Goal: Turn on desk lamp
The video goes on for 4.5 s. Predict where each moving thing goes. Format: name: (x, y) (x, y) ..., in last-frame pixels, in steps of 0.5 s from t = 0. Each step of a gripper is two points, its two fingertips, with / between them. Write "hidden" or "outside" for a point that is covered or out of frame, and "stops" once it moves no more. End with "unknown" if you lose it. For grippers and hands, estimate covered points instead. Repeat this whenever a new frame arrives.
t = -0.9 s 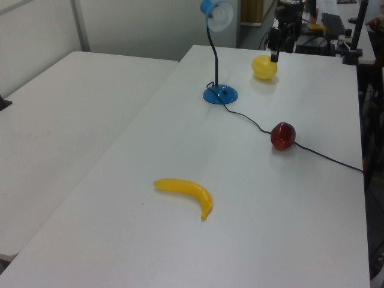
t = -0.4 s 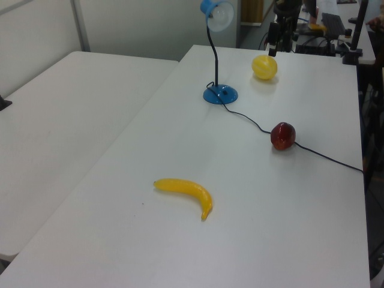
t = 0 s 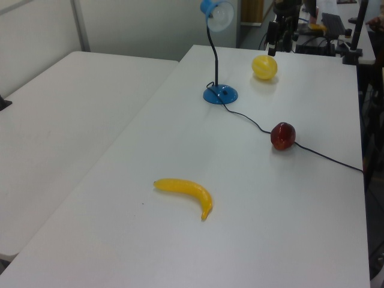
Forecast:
gripper: (285, 47)/(272, 55) (273, 54)/(264, 58) (246, 60)/(246, 60) (230, 72)/(230, 72) (226, 85)/(226, 85) (226, 90)/(226, 90) (225, 90)/(225, 90) (224, 89)/(224, 89) (228, 72)/(226, 73) (254, 62)/(245, 66)

